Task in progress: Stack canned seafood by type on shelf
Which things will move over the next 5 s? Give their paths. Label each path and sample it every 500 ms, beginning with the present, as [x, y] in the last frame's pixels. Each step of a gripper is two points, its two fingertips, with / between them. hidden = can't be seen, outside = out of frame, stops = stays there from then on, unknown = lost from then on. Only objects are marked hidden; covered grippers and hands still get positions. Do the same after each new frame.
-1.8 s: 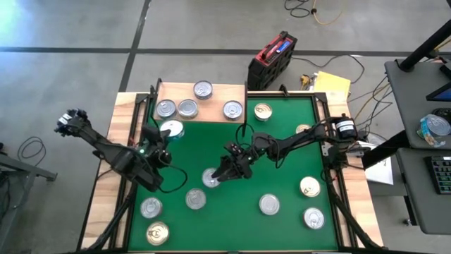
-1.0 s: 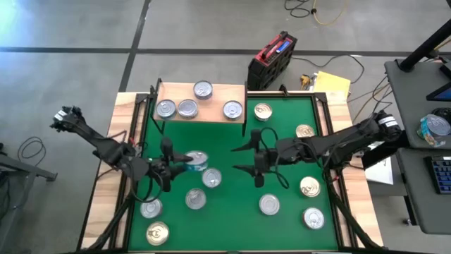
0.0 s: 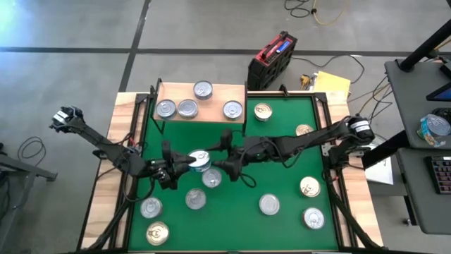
silver can with teal label: [199, 160] [199, 160] [198, 148] [198, 124] [195, 112] [186, 114] [177, 114] [175, 113] [176, 111] stops
robot's left gripper: [196, 161]/[196, 166] [196, 160]/[196, 165] [190, 143]/[194, 154] [171, 121]/[183, 134] [161, 110]/[174, 122] [147, 96]/[160, 109] [141, 93]/[154, 106] [143, 95]/[155, 108] [142, 95]/[154, 107] [142, 95]/[154, 107] [152, 104]/[162, 118]
robot's right gripper: [209, 163]/[205, 151] [207, 164]/[205, 157] [206, 155]/[205, 149] [207, 126]/[206, 122] [202, 117]/[202, 112] [191, 120]/[190, 116] [182, 118]/[181, 114] [182, 119]/[179, 115] [184, 114]/[182, 111] stops

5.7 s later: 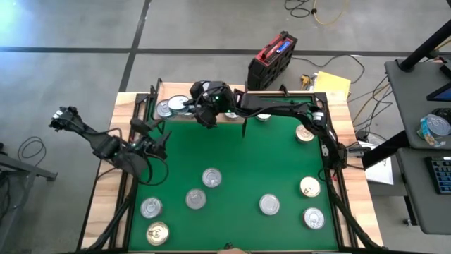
silver can with teal label: [179, 105] [180, 111] [178, 118] [178, 119] [178, 120] [172, 115] [168, 111] [167, 112] [164, 111] stops
robot's left gripper: [165, 119]/[171, 130] [167, 117]/[172, 128] [171, 118]/[176, 128] [172, 119]/[175, 126] [174, 118]/[176, 125] [170, 115]/[173, 120] [165, 108]/[168, 112] [164, 109]/[166, 114] [161, 108]/[163, 113] stops
robot's right gripper: [186, 110]/[184, 106] [188, 116]/[185, 111] [186, 122]/[184, 117] [186, 124]/[183, 119] [186, 125]/[183, 120] [187, 120]/[183, 111] [198, 110]/[194, 98] [206, 109]/[203, 97] stops

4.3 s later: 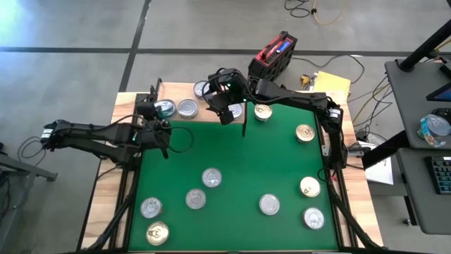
robot's right gripper: [206, 109]/[203, 97] [206, 109]/[203, 97] [206, 110]/[202, 99] [206, 110]/[203, 98] [207, 110]/[204, 99] [208, 111]/[204, 98] [208, 112]/[205, 100] [194, 107]/[193, 99] [179, 104]/[179, 104] [173, 111]/[173, 111] [171, 114]/[171, 114]

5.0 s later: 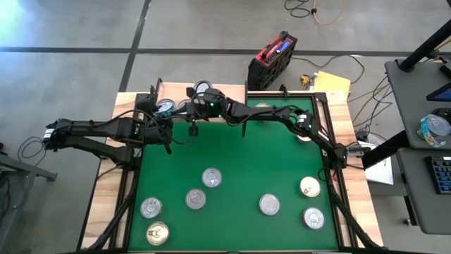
silver can with teal label: [163, 110] [163, 110] [163, 109] [163, 109] [163, 109] [169, 139] [175, 169] stops
robot's left gripper: [162, 106]/[167, 116] [162, 106]/[167, 116] [162, 106]/[167, 116] [162, 106]/[167, 116] [163, 105]/[168, 116] [163, 105]/[168, 115] [164, 105]/[169, 116] [174, 126]/[177, 138] [177, 147]/[180, 159] [174, 166]/[174, 174] [170, 170]/[170, 171]
robot's right gripper: [171, 114]/[171, 114] [171, 113]/[171, 112] [171, 112]/[171, 112] [170, 115]/[170, 115] [170, 113]/[170, 113] [171, 112]/[171, 112] [186, 105]/[186, 105] [221, 109]/[221, 109] [233, 123]/[233, 122] [235, 133]/[235, 133] [233, 139]/[233, 139]

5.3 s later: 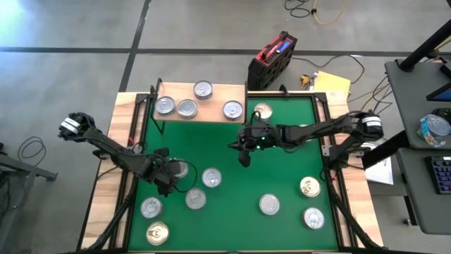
silver can with teal label: [178, 169] [185, 170] stops
robot's left gripper: [173, 170]/[173, 170] [182, 168]/[182, 168] [178, 173]/[178, 173] [179, 172]/[179, 172] [179, 176]/[179, 176] [179, 178]/[179, 178] [183, 177]/[183, 177] [183, 176]/[183, 176] [184, 175]/[184, 175] stops
robot's right gripper: [228, 146]/[228, 146] [215, 154]/[215, 154] [207, 158]/[207, 158] [197, 164]/[198, 162] [195, 165]/[200, 158] [195, 169]/[200, 160] [190, 175]/[194, 167] [186, 174]/[189, 168] [189, 178]/[192, 171] [189, 181]/[193, 170] [190, 175]/[192, 169]

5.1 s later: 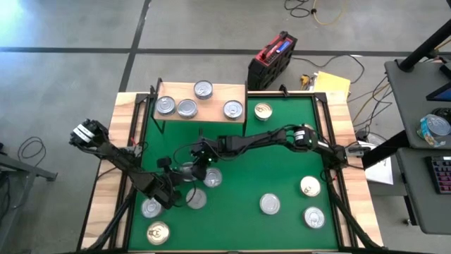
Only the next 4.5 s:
silver can with teal label: [188, 171] [183, 181] [184, 182] [185, 182] [181, 171] [180, 168] [181, 167] [182, 170] [183, 176] [183, 179]
robot's left gripper: [183, 171]/[183, 171] [183, 164]/[183, 164] [180, 182]/[180, 182] [183, 186]/[183, 186] [179, 171]/[179, 171] [174, 172]/[174, 172] [173, 171]/[173, 171] [173, 173]/[173, 173] [171, 179]/[171, 179] [174, 176]/[174, 176]
robot's right gripper: [191, 176]/[192, 171] [188, 180]/[189, 178] [192, 174]/[192, 174] [197, 175]/[197, 175] [196, 174]/[196, 174] [192, 166]/[193, 164] [189, 167]/[194, 158] [191, 167]/[196, 159] [188, 170]/[192, 160] [190, 179]/[189, 167]

